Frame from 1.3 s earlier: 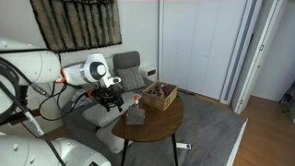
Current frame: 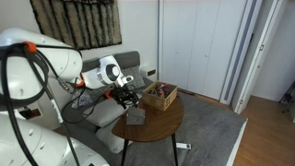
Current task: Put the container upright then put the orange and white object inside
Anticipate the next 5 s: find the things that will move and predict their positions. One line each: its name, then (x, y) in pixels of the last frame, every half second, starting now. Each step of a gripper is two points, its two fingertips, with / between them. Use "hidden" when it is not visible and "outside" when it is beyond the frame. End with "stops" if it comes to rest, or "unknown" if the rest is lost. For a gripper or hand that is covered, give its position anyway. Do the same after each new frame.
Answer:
gripper: (137, 107)/(126, 108) (140, 110)/(134, 110) (142, 109)/(141, 109) (144, 112)/(144, 112) (148, 112)/(142, 110) (145, 102)/(134, 100) (134, 98)/(123, 96) (137, 98)/(127, 96) (139, 98)/(130, 96) (139, 98)/(134, 97) (142, 99)/(133, 97)

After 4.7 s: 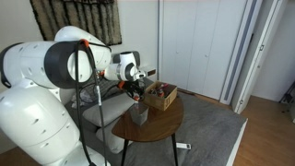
orange and white glue stick: (136, 103) (136, 103) (137, 103) (137, 97) (136, 87) (137, 94) (138, 102) (139, 110) (138, 111) (138, 113) (139, 115)
gripper: (141, 98)/(134, 96) (142, 100)/(133, 99) (139, 101)/(136, 100) (139, 96)/(136, 95) (138, 83)/(135, 83) (143, 91)/(139, 90) (143, 103)/(139, 102) (141, 108)/(138, 107) (141, 110)/(138, 108) stops

